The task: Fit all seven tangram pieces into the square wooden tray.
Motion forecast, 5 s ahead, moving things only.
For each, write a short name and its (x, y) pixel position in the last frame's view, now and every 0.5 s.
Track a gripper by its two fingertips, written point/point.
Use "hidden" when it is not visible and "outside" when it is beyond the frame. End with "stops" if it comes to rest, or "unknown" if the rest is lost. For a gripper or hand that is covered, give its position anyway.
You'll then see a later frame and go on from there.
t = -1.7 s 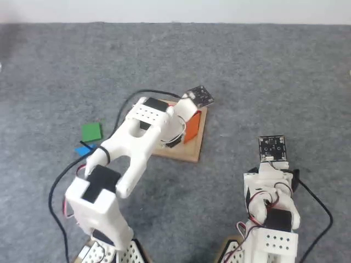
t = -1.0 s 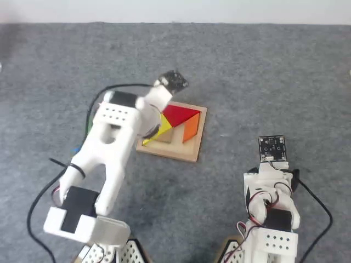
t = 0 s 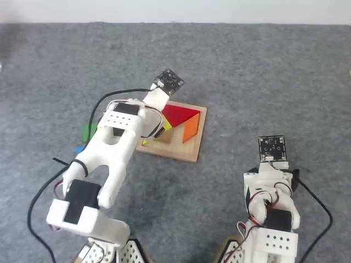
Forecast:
left gripper: (150, 128)/(154, 130) (153, 129)/(157, 132) (156, 131)/(160, 134) (159, 132)/(162, 134) (161, 131)/(165, 134) (166, 136)/(169, 139) (167, 137)/(171, 139) (169, 137)/(172, 139) (168, 136)/(172, 138) (166, 132)/(169, 134) (166, 133)/(170, 135)

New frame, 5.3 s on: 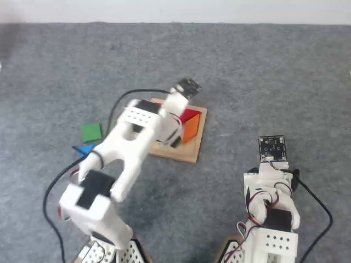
large red triangle: (177, 115) (177, 115) (177, 115) (177, 115) (177, 115) (177, 115) hidden (170, 109) stops
orange parallelogram: (191, 128) (191, 128) (191, 128) (191, 128) (191, 128) (190, 124) (188, 117) stops
left gripper: (166, 134)/(170, 136) (170, 136)/(174, 138) (168, 135)/(172, 137) (169, 135)/(173, 137) (170, 133)/(174, 135) (167, 127)/(171, 129) (156, 123)/(160, 126) (140, 122)/(144, 125) (132, 129)/(136, 131) (128, 130)/(132, 133) (133, 130)/(137, 133)

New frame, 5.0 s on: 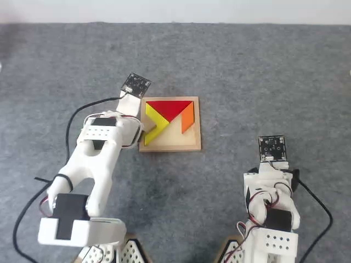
left gripper: (133, 130)/(137, 133) (144, 130)/(148, 132) (148, 124)/(152, 126) (149, 122)/(153, 124) (148, 127)/(152, 129) (146, 126)/(150, 129) (150, 126)/(154, 129) (155, 116)/(159, 119) (141, 119)/(145, 121) (137, 116)/(141, 119) (140, 120)/(144, 122)

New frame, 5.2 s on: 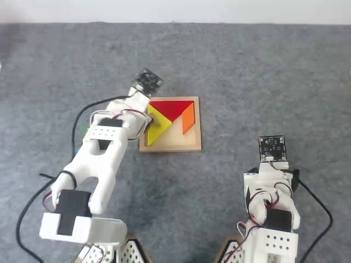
small tan triangle: (151, 120) hidden hidden (150, 121) (156, 125) (159, 126) (162, 127) (162, 126) (162, 125) (162, 125) (166, 127)
left gripper: (141, 122)/(145, 124) (147, 120)/(151, 122) (141, 118)/(145, 120) (126, 117)/(129, 120) (140, 121)/(143, 123) (143, 125)/(147, 127) (147, 129)/(151, 131) (148, 129)/(151, 131) (149, 128)/(153, 131) (150, 128)/(154, 130) (154, 128)/(157, 130)

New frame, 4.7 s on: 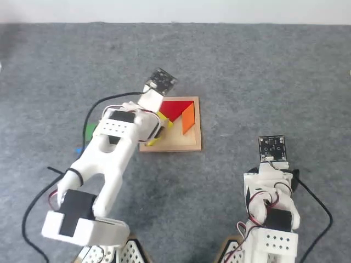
small tan triangle: (162, 125) (167, 127) (166, 127) (165, 127) hidden (167, 134) (168, 133) (168, 133) hidden hidden hidden
left gripper: (151, 128)/(155, 130) (156, 125)/(160, 128) (156, 122)/(160, 124) (156, 124)/(160, 126) (163, 128)/(167, 130) (161, 128)/(164, 130) (151, 112)/(156, 115) (108, 121)/(112, 120) (94, 122)/(99, 120) stops
right gripper: (264, 171)/(270, 171) (264, 171)/(270, 171) (264, 171)/(270, 171) (264, 171)/(270, 171) (264, 171)/(270, 171) (264, 171)/(270, 171) (268, 169)/(274, 168) (211, 133)/(216, 131) (172, 134)/(176, 131) (172, 129)/(176, 127) (185, 116)/(189, 114)

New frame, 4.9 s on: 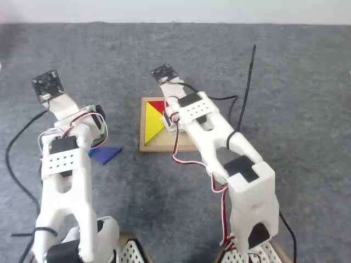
square wooden tray: (171, 124) (180, 119) stops
large yellow triangle: (155, 123) (165, 122) stops
green square: (92, 132) (92, 132) (92, 132) (92, 132) (92, 132) (94, 133) (116, 124) (122, 122) (121, 122) (122, 122) (163, 122)
left gripper: (94, 122)/(99, 119) (87, 118)/(99, 113) (74, 121)/(93, 119) (79, 128)/(102, 126) (82, 133)/(106, 131) (85, 136)/(106, 136) (107, 120)/(124, 120) (114, 116)/(135, 117) (111, 125)/(133, 127) (113, 126)/(133, 128) (154, 126)/(172, 131)
right gripper: (180, 118)/(184, 116) (202, 106)/(206, 104) (236, 146)/(241, 144) (239, 154)/(244, 153) (240, 159)/(245, 158) stops

